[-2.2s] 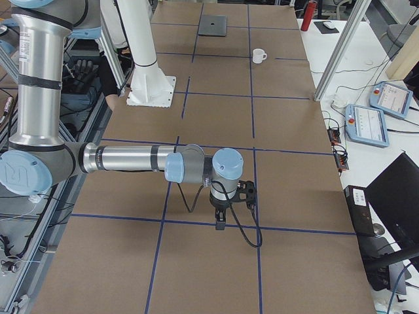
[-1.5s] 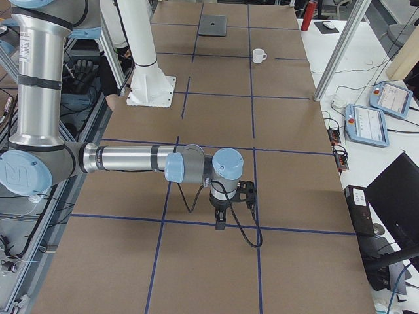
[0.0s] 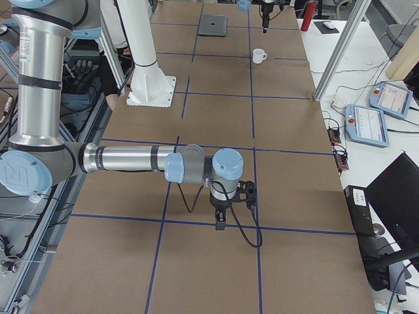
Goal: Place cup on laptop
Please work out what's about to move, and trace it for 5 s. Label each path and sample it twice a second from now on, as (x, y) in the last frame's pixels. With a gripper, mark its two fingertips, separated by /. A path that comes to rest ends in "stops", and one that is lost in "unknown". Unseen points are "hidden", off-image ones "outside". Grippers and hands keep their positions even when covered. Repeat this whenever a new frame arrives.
white mug: (259, 56) (259, 56) (259, 56) (259, 55) (259, 53) (254, 35) (241, 23) (225, 15) (216, 12) (216, 14) (215, 15)
right gripper: (265, 33)/(264, 30) (268, 47)/(268, 45) (267, 57)/(267, 54) (265, 59)/(265, 57) (265, 56)/(265, 55) (260, 39)/(260, 37) (247, 27)/(247, 26) (230, 20)/(230, 18) (222, 16)/(222, 15) stops

